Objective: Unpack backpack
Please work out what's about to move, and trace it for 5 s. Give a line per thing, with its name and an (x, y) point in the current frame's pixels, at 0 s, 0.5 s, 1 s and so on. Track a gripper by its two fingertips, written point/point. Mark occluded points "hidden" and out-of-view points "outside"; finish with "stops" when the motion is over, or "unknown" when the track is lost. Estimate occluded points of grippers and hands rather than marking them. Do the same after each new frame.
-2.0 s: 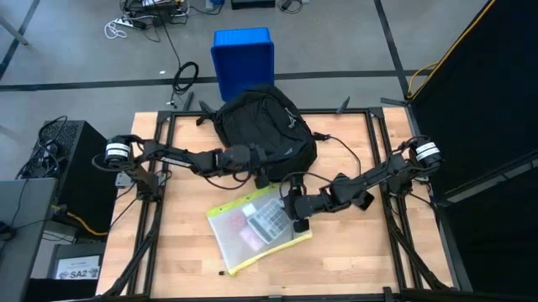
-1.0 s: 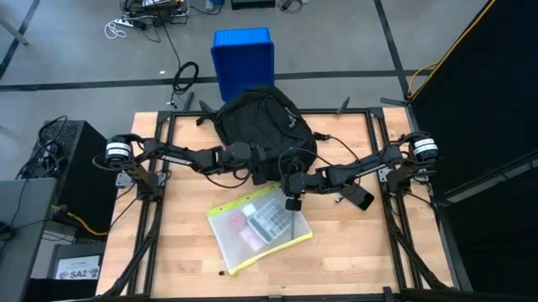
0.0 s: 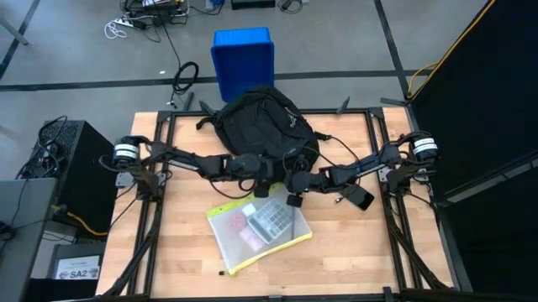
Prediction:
black backpack: (266, 136) (266, 135) (266, 135) (265, 141) (266, 148) (263, 152) stops
robot's left gripper: (277, 158)/(279, 178) (277, 157)/(277, 169) (277, 154)/(277, 154) (273, 158)/(273, 158) (267, 152)/(267, 152) (263, 165)/(263, 165) stops
robot's right gripper: (283, 180)/(285, 175) (282, 175)/(284, 170) (283, 175)/(285, 170) (285, 196)/(286, 191) (279, 211)/(281, 205) (279, 237)/(279, 231) (265, 262)/(261, 249) (267, 274)/(262, 255) (271, 262)/(268, 242) (276, 243)/(276, 225) (273, 223)/(273, 222)

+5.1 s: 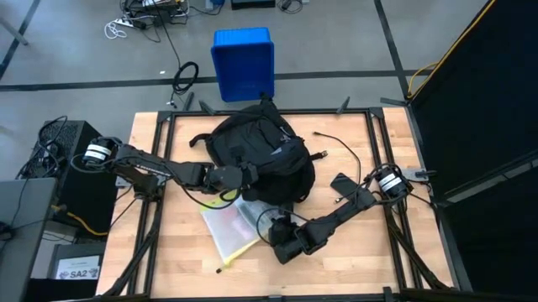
black backpack: (261, 154) (260, 154) (259, 154) (257, 154) (251, 151) (250, 151) (250, 151) (250, 151) (253, 151) (258, 156) (259, 157)
translucent pouch with yellow trim: (250, 222) (261, 215) (272, 207) (277, 194) (288, 176) (292, 163) (304, 151) (303, 165) (295, 175) (293, 170) (295, 170)
robot's left gripper: (264, 164)/(264, 164) (262, 162)/(262, 162) (261, 164)/(261, 164) (260, 164)/(260, 164) (256, 161)/(256, 161) (255, 162)/(255, 162) (255, 162)/(255, 162) (257, 161)/(257, 161) (262, 162)/(262, 163) (273, 170)/(273, 170) (269, 170)/(269, 170)
robot's right gripper: (273, 222)/(273, 221) (277, 219)/(277, 219) (281, 204)/(281, 204) (283, 171)/(283, 171) (293, 154)/(293, 154) (302, 129)/(302, 129) (302, 129)/(302, 129) (292, 162)/(292, 162) (279, 185)/(279, 185) (268, 166)/(268, 166) (266, 174)/(266, 167)

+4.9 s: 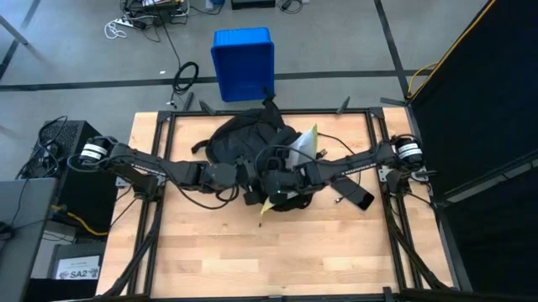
translucent pouch with yellow trim: (293, 169) (303, 174) (329, 206) (328, 207) (328, 207) (328, 207) (329, 207) (330, 207) (332, 206) (334, 204) (336, 202)
robot's right gripper: (266, 170)/(266, 166) (264, 186)/(264, 170) (268, 183)/(269, 172) (299, 201)/(302, 187) (292, 226)/(297, 207) (299, 237)/(305, 223) (313, 222)/(318, 213) (308, 233)/(312, 224) (289, 237)/(297, 217) (289, 214)/(299, 198) (297, 203)/(303, 193)

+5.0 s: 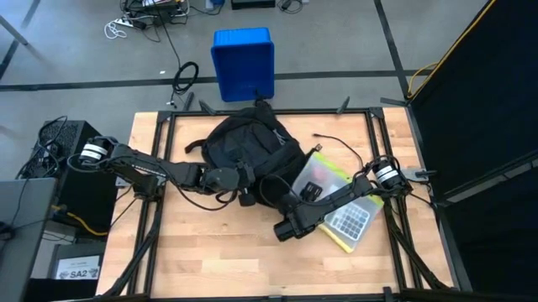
black backpack: (256, 156) (255, 156) (255, 156) (255, 157) (254, 156) (253, 155) (251, 156) (245, 164) (230, 178) (215, 189) (214, 191)
translucent pouch with yellow trim: (336, 202) (333, 199) (332, 213) (330, 222) (320, 209) (310, 197) (289, 197) (273, 199) (272, 209) (271, 216) (274, 219)
robot's left gripper: (263, 171)/(263, 171) (263, 171)/(263, 171) (261, 172)/(261, 172) (261, 173)/(261, 173) (263, 174)/(263, 174) (254, 168)/(254, 168) (255, 172)/(255, 172) (256, 170)/(256, 170) (254, 176)/(254, 176) (247, 185)/(247, 185) (248, 185)/(248, 185)
robot's right gripper: (297, 203)/(303, 193) (304, 192)/(304, 192) (299, 206)/(299, 206) (305, 219)/(305, 219) (295, 186)/(295, 186) (297, 157)/(297, 157) (276, 154)/(276, 154) (260, 164)/(260, 164) (245, 171)/(245, 171) (231, 188)/(231, 188) (232, 210)/(232, 199)

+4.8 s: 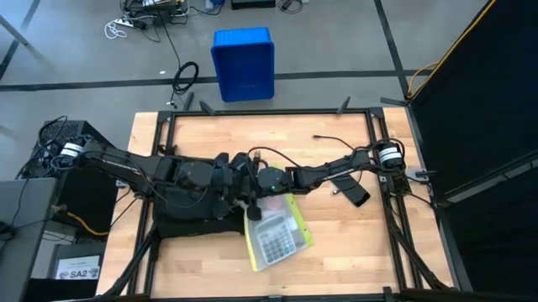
black backpack: (212, 195) (218, 185) (232, 174) (234, 172) (235, 172) (235, 172) (235, 172) (234, 171) (235, 171) (235, 171) (232, 167)
translucent pouch with yellow trim: (272, 218) (277, 220) (277, 225) (278, 226) (279, 226) (281, 226) (280, 225) (278, 224) (278, 225) (278, 226) (269, 214)
robot's right gripper: (230, 200)/(230, 197) (239, 220)/(237, 201) (257, 227)/(257, 210) (290, 259)/(289, 246) (297, 271)/(295, 264) (307, 258)/(307, 251) (304, 239)/(305, 233) (287, 212)/(288, 206) (301, 236)/(302, 230) (303, 267)/(303, 266) (288, 240)/(288, 240)

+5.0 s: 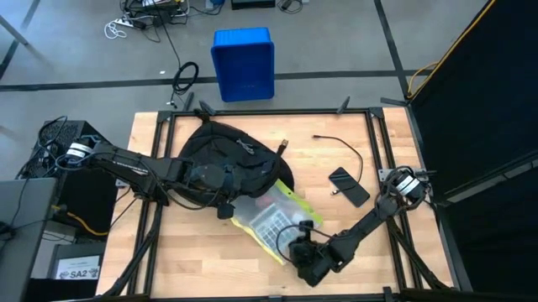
black backpack: (233, 168) (227, 163) (225, 169) (224, 175) (230, 181) (238, 185) (239, 184) (239, 183) (256, 178) (273, 168) (273, 155)
translucent pouch with yellow trim: (270, 215) (262, 202) (254, 194) (245, 187) (247, 187) (255, 192) (256, 192) (256, 189) (267, 181) hidden hidden
robot's left gripper: (251, 193)/(251, 193) (248, 197)/(248, 197) (247, 201)/(247, 201) (247, 207)/(247, 207) (247, 209)/(247, 209) (247, 208)/(247, 208) (249, 207)/(249, 207) (249, 207)/(249, 207) (253, 185)/(253, 185) (254, 152)/(254, 152) (251, 127)/(251, 127)
robot's right gripper: (289, 242)/(289, 242) (272, 225)/(272, 224) (258, 204)/(258, 204) (253, 174)/(253, 174) (261, 189)/(261, 186) (285, 217)/(285, 205) (287, 229)/(287, 218) (284, 218)/(284, 211) (295, 197)/(295, 197) (307, 163)/(307, 163) (304, 144)/(304, 144)

